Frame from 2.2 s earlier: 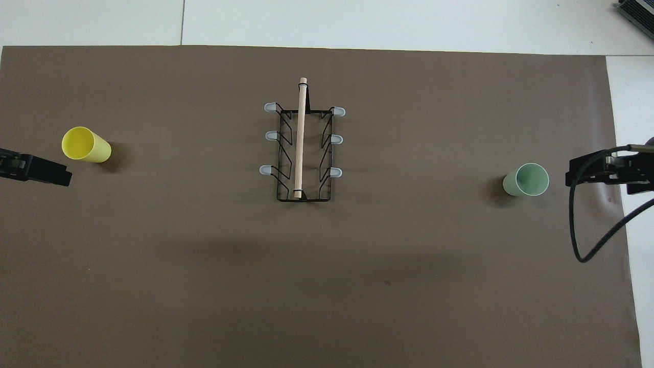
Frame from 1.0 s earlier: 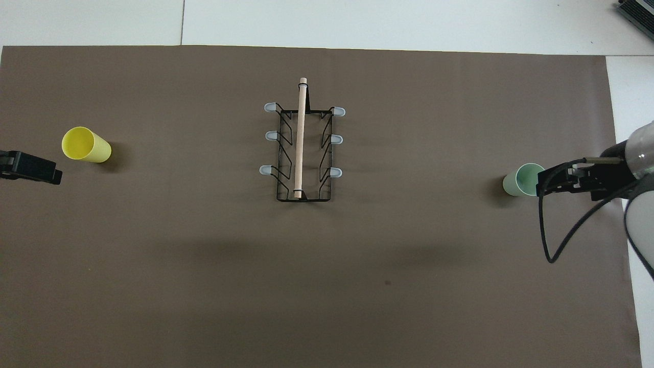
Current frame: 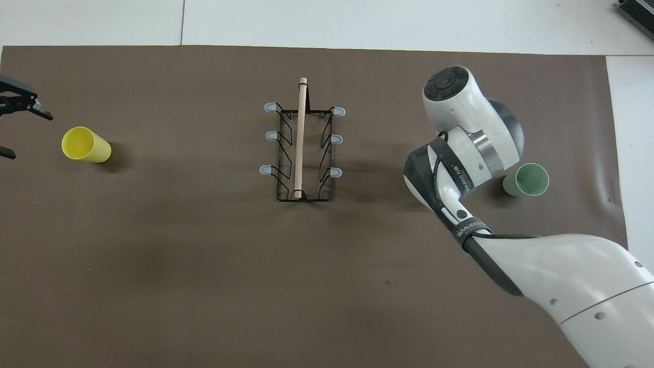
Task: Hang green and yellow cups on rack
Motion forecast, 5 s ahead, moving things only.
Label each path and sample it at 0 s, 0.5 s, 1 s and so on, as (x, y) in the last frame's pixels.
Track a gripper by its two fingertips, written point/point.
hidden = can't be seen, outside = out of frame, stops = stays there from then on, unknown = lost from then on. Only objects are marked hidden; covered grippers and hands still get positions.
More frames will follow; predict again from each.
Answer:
yellow cup: (87, 145) (87, 145) (87, 145) (87, 145) (88, 145) (89, 145) (95, 144) (110, 142) (108, 132) (107, 127) (136, 135)
green cup: (526, 180) (526, 180) (526, 180) (526, 180) (526, 180) (527, 180) (525, 179) (517, 176) (506, 170) (489, 159) (456, 146)
robot's left gripper: (45, 117)/(11, 153) (25, 106)/(6, 146) (10, 105)/(11, 144) (19, 130)/(31, 162) (68, 146)/(77, 178) (86, 139)/(100, 170) (93, 135)/(107, 167) (113, 133)/(122, 157) (110, 116)/(119, 142) (105, 106)/(106, 135) (137, 112)/(124, 139)
robot's right gripper: (490, 155)/(468, 185) (488, 171)/(492, 207) (490, 167)/(504, 200) (503, 166)/(516, 200) (515, 164)/(527, 198) (523, 161)/(536, 192) (524, 164)/(532, 188) (526, 160)/(521, 186) (519, 165)/(506, 189) (500, 153)/(485, 177) (460, 139)/(446, 161)

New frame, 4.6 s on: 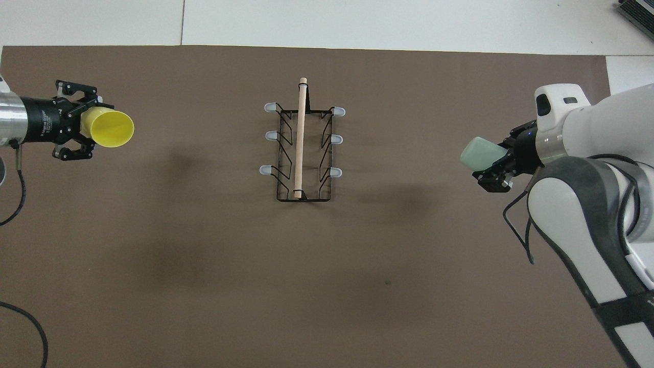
yellow cup: (107, 127) (144, 137) (182, 139) (213, 138) (234, 142) (251, 155) (263, 166) (269, 172) stops
green cup: (484, 156) (448, 143) (413, 140) (386, 150) (364, 160) (352, 164) (346, 163) (341, 164) (335, 167) (333, 170) (331, 173)
robot's left gripper: (110, 106)/(108, 136) (144, 113)/(128, 139) (187, 119)/(161, 139) (228, 124)/(199, 141) (249, 129)/(222, 146) (264, 140)/(238, 156) (269, 144)/(238, 166) (258, 134)/(219, 157) (213, 126)/(168, 142) (166, 125)/(115, 132) (135, 140)/(85, 143)
robot's right gripper: (492, 152)/(477, 175) (450, 136)/(436, 159) (412, 135)/(396, 157) (380, 145)/(363, 166) (362, 152)/(344, 172) (351, 156)/(334, 175) (347, 154)/(330, 173) (337, 151)/(319, 171) (335, 156)/(318, 175) (341, 152)/(316, 180) (349, 146)/(323, 174)

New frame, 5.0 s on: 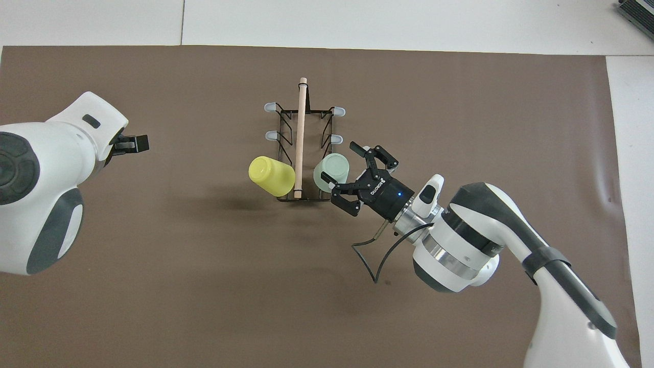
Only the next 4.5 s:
robot's left gripper: (135, 140)/(84, 144) (118, 157)/(69, 158) (96, 158)/(45, 159) (97, 168)/(43, 166) (94, 174)/(38, 169) (94, 178)/(39, 171) (97, 180)/(42, 173) (99, 180)/(45, 173) (83, 179)/(28, 174) (80, 180)/(23, 176)
robot's right gripper: (349, 146)/(323, 173) (382, 133)/(356, 165) (422, 124)/(402, 161) (468, 128)/(456, 167) (492, 133)/(478, 170) (491, 136)/(467, 169) (516, 156)/(477, 177) (595, 174)/(542, 180) (616, 189)/(562, 190) (622, 190)/(566, 191)

